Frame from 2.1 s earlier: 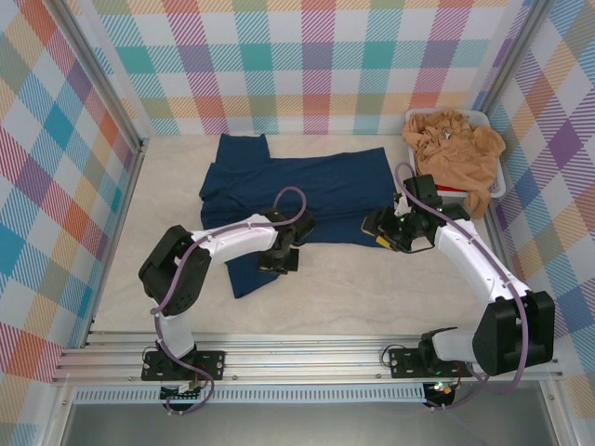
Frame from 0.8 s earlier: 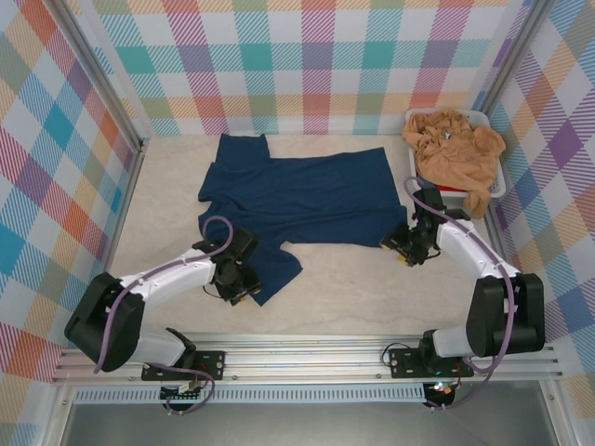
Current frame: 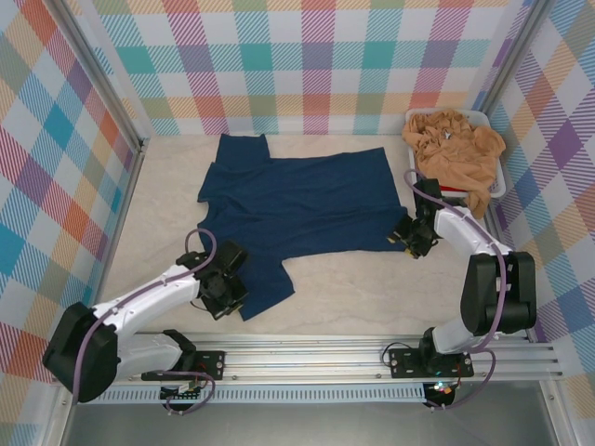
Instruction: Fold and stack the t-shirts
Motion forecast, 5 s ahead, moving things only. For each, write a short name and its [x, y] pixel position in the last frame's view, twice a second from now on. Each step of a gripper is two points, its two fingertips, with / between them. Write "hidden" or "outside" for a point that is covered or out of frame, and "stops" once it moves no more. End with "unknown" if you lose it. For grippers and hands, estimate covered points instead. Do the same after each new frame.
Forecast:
navy blue t-shirt: [293, 213] [294, 216] [294, 216] [294, 219] [294, 227] [295, 225] [297, 217] [298, 210] [298, 208] stops
robot's left gripper: [237, 307]/[237, 307] [225, 309]/[225, 309] [224, 309]/[225, 309] [224, 307]/[224, 306] [212, 308]/[213, 308] [213, 307]/[213, 306] [228, 234]/[228, 234] [223, 205]/[223, 205] [215, 197]/[215, 197] [208, 196]/[208, 196] [209, 196]/[209, 195]
robot's right gripper: [394, 240]/[406, 250] [408, 249]/[418, 257] [411, 252]/[418, 257] [416, 252]/[416, 252] [417, 273]/[417, 273] [419, 280]/[419, 280] [417, 262]/[417, 262] [417, 241]/[417, 241] [413, 231]/[413, 231] [412, 221]/[412, 221] [410, 217]/[410, 217]

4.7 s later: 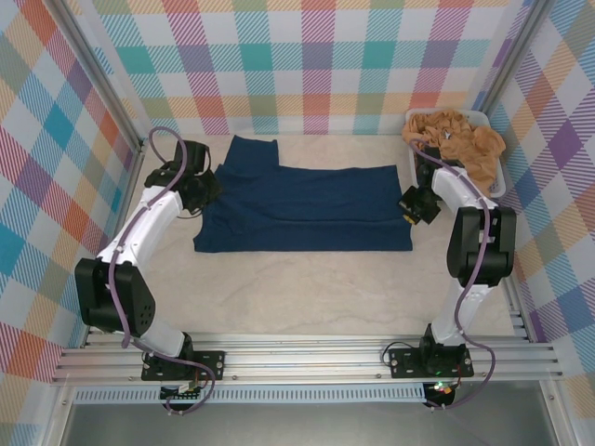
navy blue t-shirt: [298, 205] [298, 205] [298, 204] [298, 204] [298, 204] [295, 209] [289, 227] [287, 236] stops
robot's left gripper: [209, 195]/[209, 195] [207, 196]/[208, 196] [208, 194]/[208, 194] [207, 195]/[219, 187] [211, 241]/[216, 236] [206, 247]/[208, 244] [192, 279]/[193, 278] [206, 267]/[214, 258] [222, 273]/[228, 266] [224, 259]/[224, 259] [244, 230]/[245, 230]
robot's right gripper: [411, 219]/[411, 219] [409, 216]/[409, 216] [408, 210]/[408, 210] [402, 199]/[413, 208] [401, 235]/[406, 239] [394, 241]/[399, 244] [393, 273]/[400, 277] [388, 257]/[401, 265] [361, 236]/[374, 246] stops

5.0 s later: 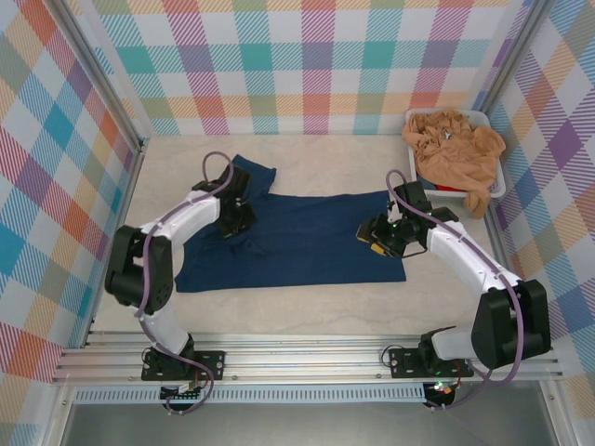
robot's left gripper: [245, 230]/[245, 230] [259, 217]/[259, 217] [252, 208]/[266, 207] [221, 222]/[226, 218] [254, 212]/[259, 208] [257, 223]/[263, 221] [269, 219]/[269, 219] [259, 219]/[267, 217] [258, 220]/[264, 219] [262, 221]/[263, 220] [268, 221]/[268, 221]
robot's right gripper: [360, 237]/[371, 246] [359, 238]/[371, 247] [358, 238]/[370, 247] [344, 240]/[355, 247] [342, 238]/[353, 245] [339, 234]/[350, 241] [337, 232]/[348, 239] [337, 232]/[348, 240] [333, 228]/[344, 235] stops

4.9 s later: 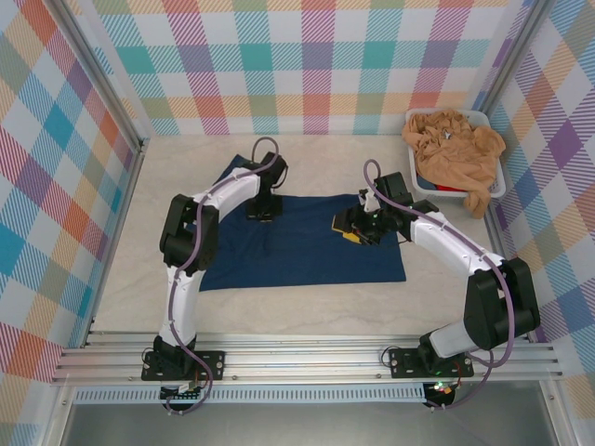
navy blue t-shirt: [287, 236] [287, 236] [287, 236] [287, 235] [285, 236] [281, 240] [277, 244] [275, 247] [272, 249] stops
robot's left gripper: [267, 220]/[267, 220] [264, 219]/[273, 220] [245, 218]/[251, 215] [210, 248]/[212, 247] [206, 242]/[213, 237] [215, 244]/[220, 238] [203, 269]/[208, 264] [194, 274]/[200, 268] [192, 198]/[202, 188] [199, 152]/[218, 135] [208, 170]/[222, 160]
robot's right gripper: [333, 227]/[343, 234] [333, 227]/[343, 235] [368, 235]/[375, 241] [380, 246]/[386, 251] [382, 247]/[391, 254] [370, 249]/[380, 255] [367, 275]/[378, 281] [362, 282]/[375, 289] [372, 200]/[382, 205] [368, 196]/[377, 201] [370, 202]/[376, 204]

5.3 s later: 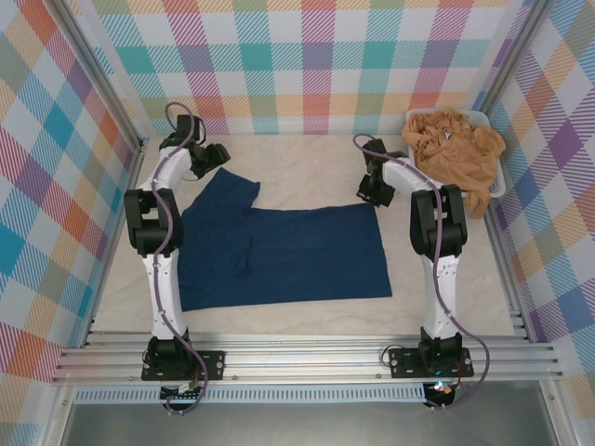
robot's left gripper: [209, 169]/[224, 160] [213, 167]/[225, 163] [219, 169]/[226, 166] [223, 171]/[223, 171] [231, 155]/[231, 155] [223, 137]/[223, 137] [207, 174]/[207, 174] [178, 208]/[179, 208] [165, 249]/[165, 249] [166, 263]/[166, 263] [165, 270]/[166, 270]
robot's right gripper: [372, 202]/[373, 203] [372, 202]/[372, 202] [370, 203]/[370, 203] [369, 202]/[369, 202] [373, 197]/[373, 197] [372, 190]/[372, 190] [375, 195]/[375, 195] [384, 221]/[384, 221] [389, 232]/[389, 232] [389, 233]/[389, 233] [388, 238]/[388, 238]

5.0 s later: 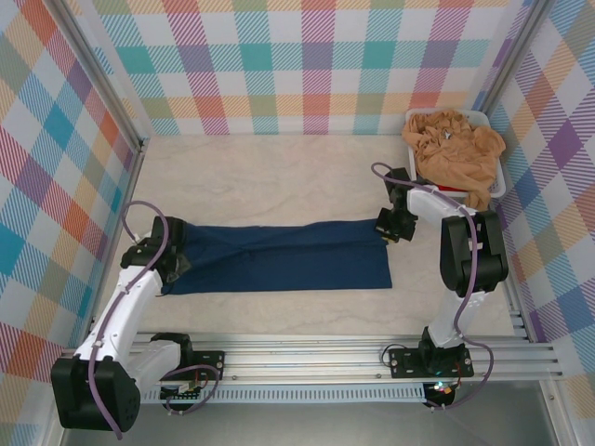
robot's left gripper: [165, 270]/[166, 270] [163, 272]/[169, 268] [169, 234]/[186, 222] [174, 228]/[185, 219] [181, 227]/[182, 227] [169, 220]/[170, 219] [174, 219]/[186, 210] [203, 253]/[215, 241] [203, 251]/[214, 237] [207, 246]/[211, 239] [209, 246]/[209, 246]
robot's right gripper: [388, 238]/[388, 238] [387, 236]/[393, 239] [381, 222]/[389, 226] [376, 221]/[386, 226] [379, 225]/[380, 226] [381, 223]/[383, 224] [376, 215]/[387, 221] [369, 235]/[378, 243] [369, 241]/[371, 243] [369, 241]/[369, 241] [370, 238]/[370, 238]

